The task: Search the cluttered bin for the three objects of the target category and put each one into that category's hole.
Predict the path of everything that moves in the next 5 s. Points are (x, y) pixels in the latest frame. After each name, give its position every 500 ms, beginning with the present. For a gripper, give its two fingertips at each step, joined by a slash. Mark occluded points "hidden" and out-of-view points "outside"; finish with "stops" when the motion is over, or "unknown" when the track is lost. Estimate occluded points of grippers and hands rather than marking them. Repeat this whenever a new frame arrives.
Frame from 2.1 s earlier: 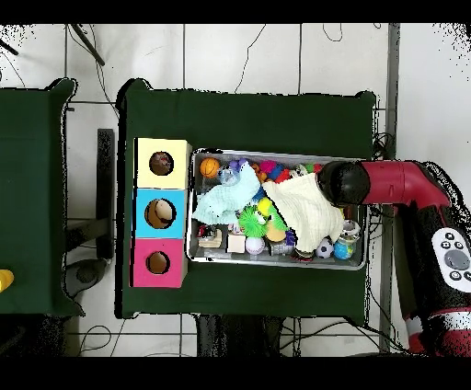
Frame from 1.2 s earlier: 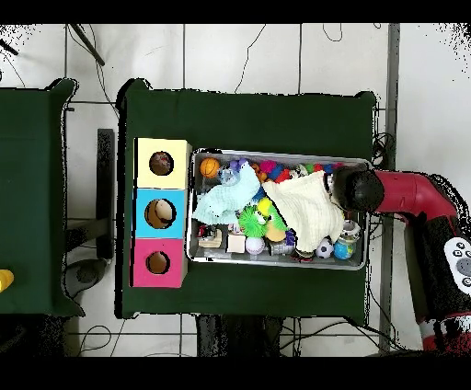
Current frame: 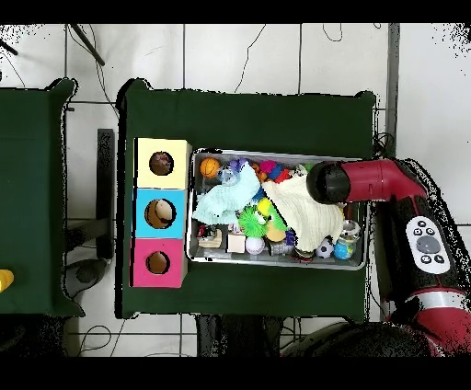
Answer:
gripper: (322, 173)/(336, 168) (332, 172)/(345, 167) (344, 176)/(358, 171) (340, 189)/(354, 184) (336, 191)/(349, 186) (334, 192)/(347, 187) (335, 188)/(349, 185) (342, 185)/(343, 185) (342, 185)/(343, 185) (324, 185)/(326, 184) (314, 184)/(316, 184)

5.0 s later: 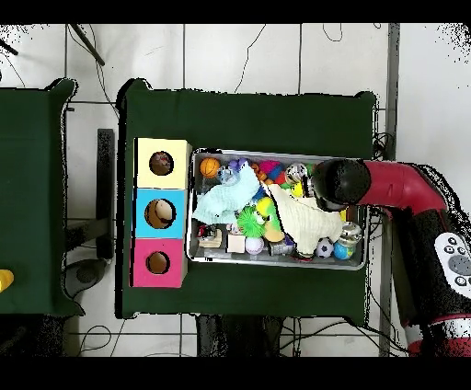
gripper: (319, 184)/(321, 184) (300, 181)/(302, 181) (269, 184)/(270, 184) (238, 206)/(240, 206) (234, 217)/(236, 217) (206, 211)/(208, 211) (188, 206)/(189, 207) (186, 207)/(187, 208) (185, 207)/(186, 207) (185, 199)/(186, 200) (198, 191)/(199, 192)

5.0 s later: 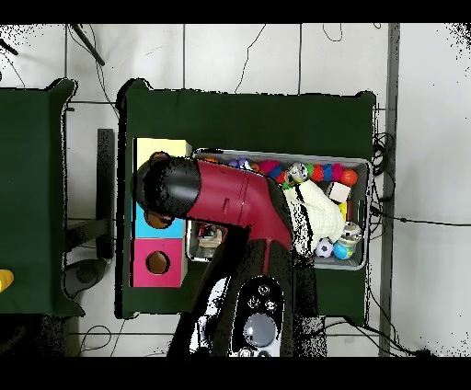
small patterned can: hidden hidden hidden hidden (167, 156) (170, 143) (165, 138) (169, 149) (171, 162) stops
gripper: (199, 190)/(200, 192) (196, 166)/(197, 167) (173, 164)/(174, 165) (165, 167)/(167, 168) (171, 161)/(172, 162) (176, 145)/(177, 146) (172, 138)/(172, 140) (172, 147)/(172, 148) (180, 162)/(181, 163) stops

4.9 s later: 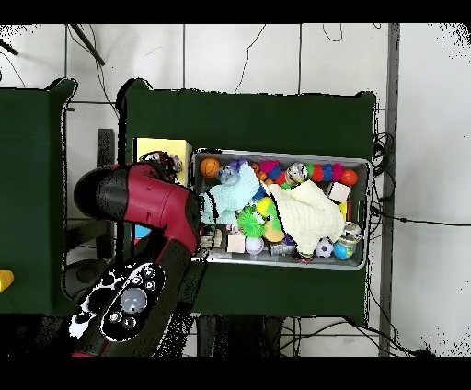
small patterned can: (172, 164) (171, 163) (168, 161) (165, 159) (163, 157) (170, 163) (170, 163) (169, 163) (169, 162) (168, 160) (163, 159)
gripper: (179, 165)/(180, 166) (176, 164)/(177, 165) (173, 163)/(173, 165) (170, 160)/(171, 162) (168, 156)/(168, 157) (175, 165)/(175, 167) (175, 165)/(175, 167) (174, 165)/(175, 167) (174, 164)/(174, 166) (172, 161)/(172, 163) (166, 160)/(167, 162)

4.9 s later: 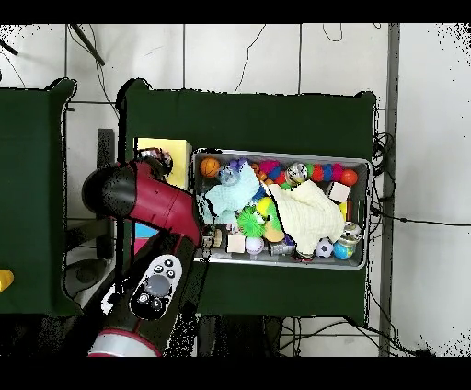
gripper: (167, 159)/(167, 161) (165, 160)/(166, 162) (163, 156)/(166, 161) (163, 156)/(168, 161) (166, 156)/(172, 163) (164, 160)/(169, 169) (164, 167)/(166, 171) (165, 172)/(165, 172) (166, 171)/(166, 171) (182, 180)/(182, 180) (198, 187)/(208, 199)

